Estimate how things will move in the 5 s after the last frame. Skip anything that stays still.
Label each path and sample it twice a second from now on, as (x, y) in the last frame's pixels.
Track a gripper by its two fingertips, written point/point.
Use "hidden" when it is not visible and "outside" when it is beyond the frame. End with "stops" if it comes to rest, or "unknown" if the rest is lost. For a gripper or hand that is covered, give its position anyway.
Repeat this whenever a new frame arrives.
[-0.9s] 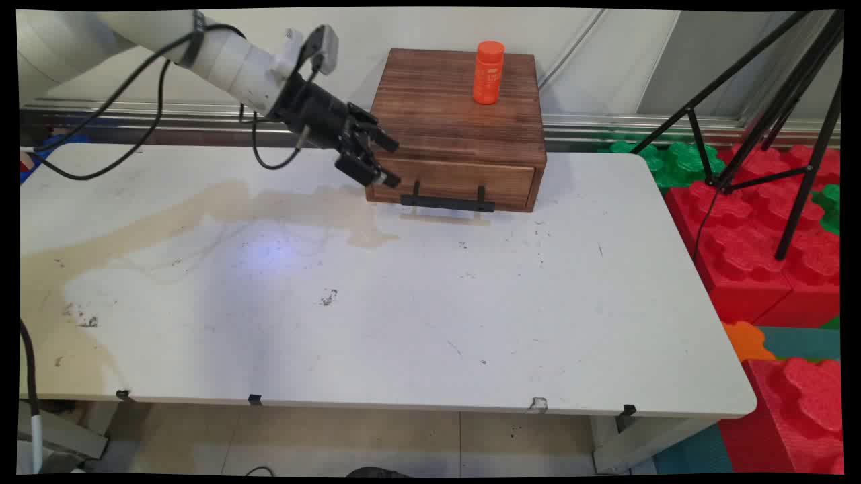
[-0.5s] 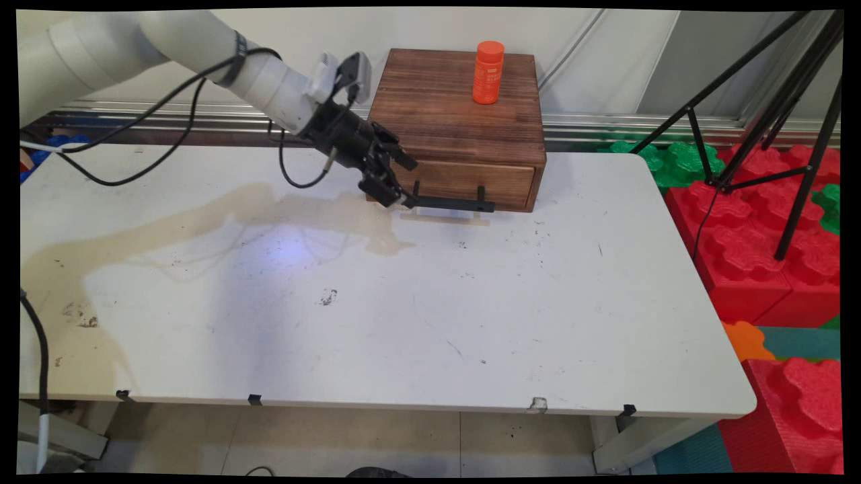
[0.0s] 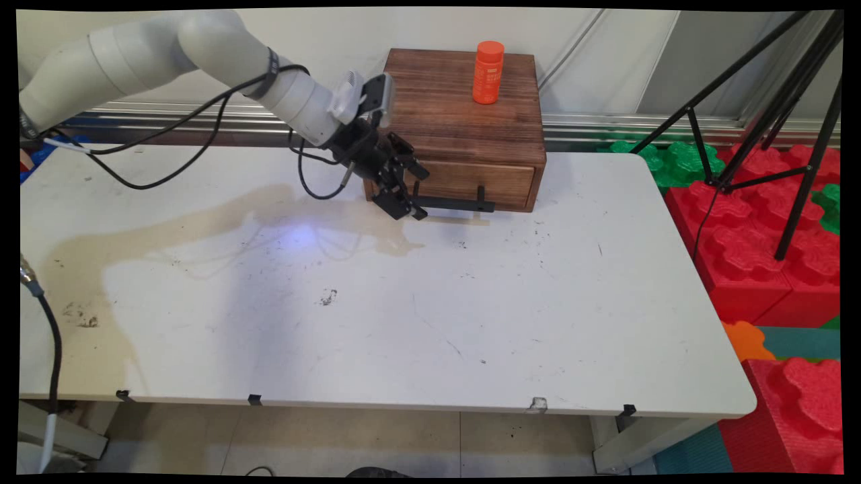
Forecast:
wooden drawer with black handle: (455, 151) (455, 151) (455, 152) (455, 153) (455, 155) (454, 163) (453, 172) (453, 181) (453, 191) (452, 201) (452, 211)
black robot gripper: (428, 176)/(425, 216) (435, 187)/(431, 229) (438, 193)/(434, 234) (439, 198)/(435, 239) (441, 203)/(437, 243) (443, 214)/(438, 256) (445, 224)/(439, 269) (446, 236)/(438, 282) (447, 248)/(437, 295) (445, 260)/(435, 310) (443, 273)/(430, 323)

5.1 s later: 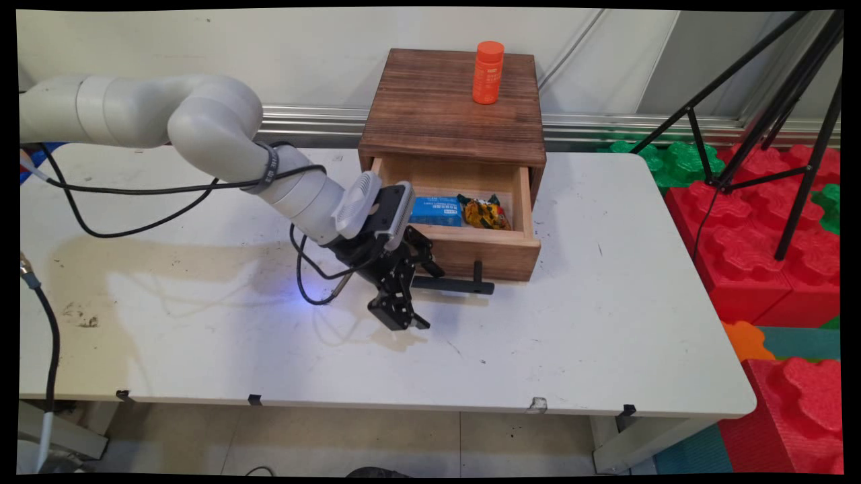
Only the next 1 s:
wooden drawer with black handle: (452, 212) (451, 222) (451, 231)
black robot gripper: (443, 274)/(429, 325) (441, 287)/(425, 341) (439, 300)/(421, 356)

